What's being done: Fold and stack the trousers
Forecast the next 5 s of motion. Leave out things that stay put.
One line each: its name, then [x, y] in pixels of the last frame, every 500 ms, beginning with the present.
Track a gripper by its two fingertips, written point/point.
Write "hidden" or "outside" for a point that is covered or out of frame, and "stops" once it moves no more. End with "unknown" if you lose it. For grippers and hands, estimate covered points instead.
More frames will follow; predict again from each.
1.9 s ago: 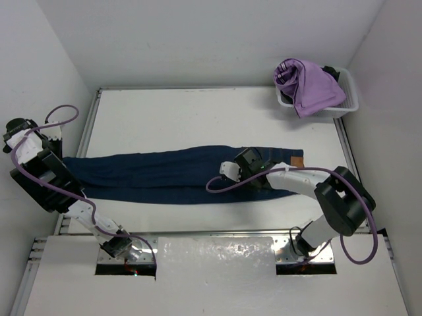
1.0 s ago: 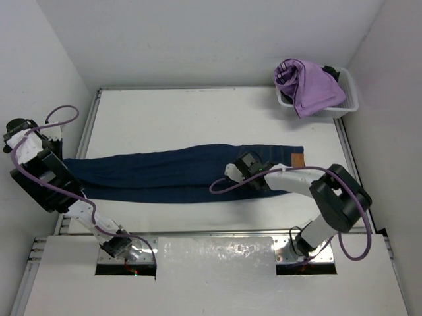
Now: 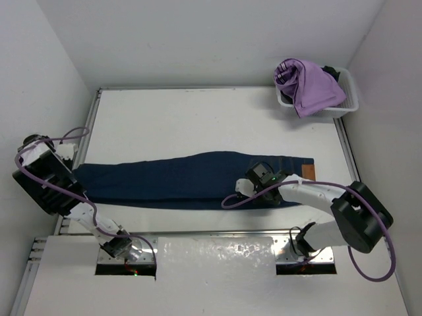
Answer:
dark blue jeans: [198, 182] [197, 182] [198, 184] [201, 182] [210, 169] [218, 153] [219, 152] [219, 152] [219, 152] [221, 152] [218, 150]
robot's left gripper: [67, 189]/[67, 189] [61, 177]/[61, 177] [62, 196]/[73, 197] [62, 169]/[72, 170] [88, 186]/[96, 188] [114, 154]/[121, 156] [115, 144]/[124, 145] [84, 151]/[100, 147] [94, 158]/[109, 153] [110, 154]/[110, 154] [105, 140]/[105, 140]
robot's right gripper: [275, 196]/[275, 196] [275, 187]/[275, 187] [279, 209]/[281, 194] [275, 167]/[275, 167] [292, 180]/[292, 180] [313, 155]/[313, 155] [324, 136]/[340, 149] [322, 157]/[335, 174] [320, 160]/[333, 177] [321, 158]/[336, 175] [309, 145]/[329, 156]

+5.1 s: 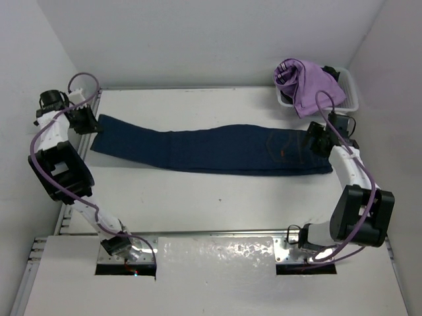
dark blue jeans: [216, 149] [225, 149] [238, 148] [245, 149] stops
robot's left gripper: [102, 130]/[102, 130] [131, 116]/[131, 116] [188, 100]/[188, 100] [224, 120]/[224, 120] [236, 135]/[245, 142] [186, 106]/[194, 109] [167, 146]/[178, 147] [169, 149]/[180, 151] stops
robot's right gripper: [304, 145]/[324, 154] [284, 141]/[305, 146] [280, 139]/[300, 145] [281, 140]/[302, 146] [280, 141]/[300, 147] [262, 135]/[264, 135] [244, 148]/[250, 149] [245, 149]/[247, 150] [247, 152]/[247, 152] [242, 151]/[249, 154] [245, 153]/[245, 153]

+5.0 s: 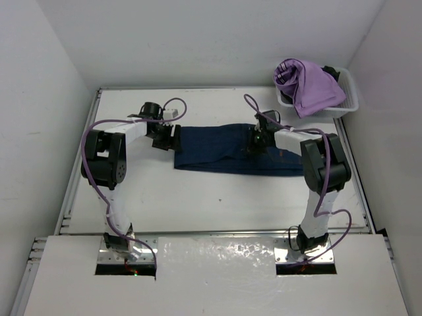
dark blue jeans: [248, 151] [249, 151] [252, 151] [251, 151] [251, 151] [253, 151] [197, 143] [169, 141] [179, 148] [186, 149] [187, 149]
robot's left gripper: [169, 149]/[180, 151] [168, 146]/[179, 148] [169, 147]/[180, 149] [171, 142]/[184, 144] [174, 141]/[189, 144] [186, 152]/[186, 152] [139, 128]/[139, 128] [170, 112]/[170, 112] [189, 141]/[189, 141] [198, 144]/[206, 154] [137, 112]/[153, 115]
robot's right gripper: [245, 153]/[245, 153] [250, 153]/[250, 153] [253, 155]/[254, 155] [255, 158]/[263, 161] [286, 153]/[297, 159] [314, 159]/[326, 167] [315, 158]/[327, 166] [315, 158]/[328, 166] [317, 155]/[329, 163] [303, 154]/[318, 163] [230, 154]/[244, 159]

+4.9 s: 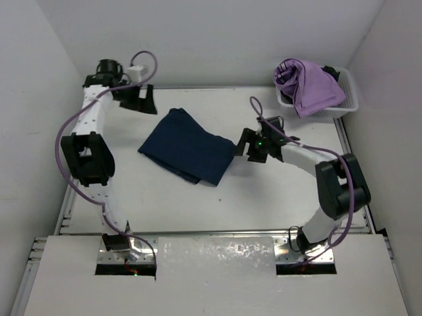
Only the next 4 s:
dark blue jeans: [187, 149] [187, 149] [210, 144] stops
robot's left gripper: [143, 109]/[158, 113] [150, 146]/[161, 147] [175, 167]/[181, 169] [158, 138]/[168, 140] [165, 130]/[177, 131] [174, 129]/[174, 129] [170, 124]/[176, 124] [160, 106]/[174, 107] [111, 100]/[131, 98]
robot's right gripper: [233, 153]/[247, 158] [217, 160]/[223, 164] [237, 130]/[243, 134] [246, 142]/[256, 147] [251, 150]/[256, 153] [252, 152]/[252, 152] [251, 158]/[257, 161] [274, 145]/[290, 155] [306, 151]/[322, 164]

